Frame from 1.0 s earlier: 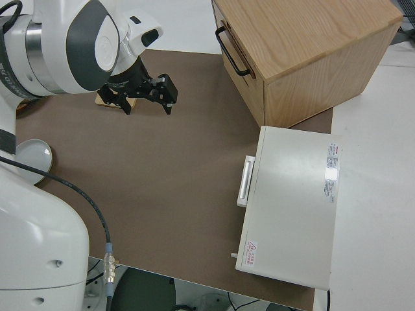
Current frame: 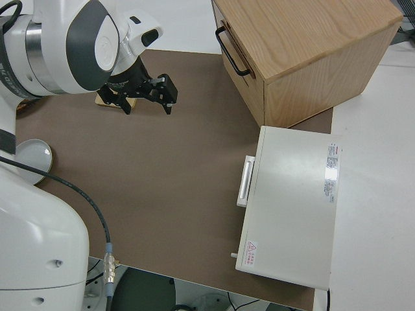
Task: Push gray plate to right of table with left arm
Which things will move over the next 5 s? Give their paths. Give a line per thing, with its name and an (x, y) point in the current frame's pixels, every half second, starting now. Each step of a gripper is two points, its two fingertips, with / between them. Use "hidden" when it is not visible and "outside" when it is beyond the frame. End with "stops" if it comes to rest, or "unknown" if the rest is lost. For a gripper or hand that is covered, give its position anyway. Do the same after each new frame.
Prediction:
gray plate: (30, 162) (30, 162) (30, 162) (30, 162) (30, 162) (30, 162) (30, 162) (31, 162) (34, 162) (53, 165) (81, 168)
left gripper: outside outside outside outside outside (20, 161)/(9, 167) (18, 161)/(11, 166) (16, 162)/(12, 165) (17, 163)/(15, 166) (35, 164)/(32, 168) (62, 168)/(59, 172)

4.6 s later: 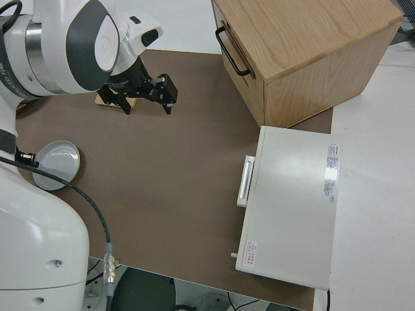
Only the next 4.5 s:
gray plate: (56, 165) (87, 169) (117, 172) (138, 176) (155, 179) (162, 182) stops
left gripper: (38, 165)/(36, 168) (67, 169)/(65, 173) (97, 174)/(95, 178) (117, 178)/(115, 182) (134, 182)/(131, 186) (142, 184)/(134, 189) (137, 177)/(119, 182) (131, 170)/(106, 176) outside outside

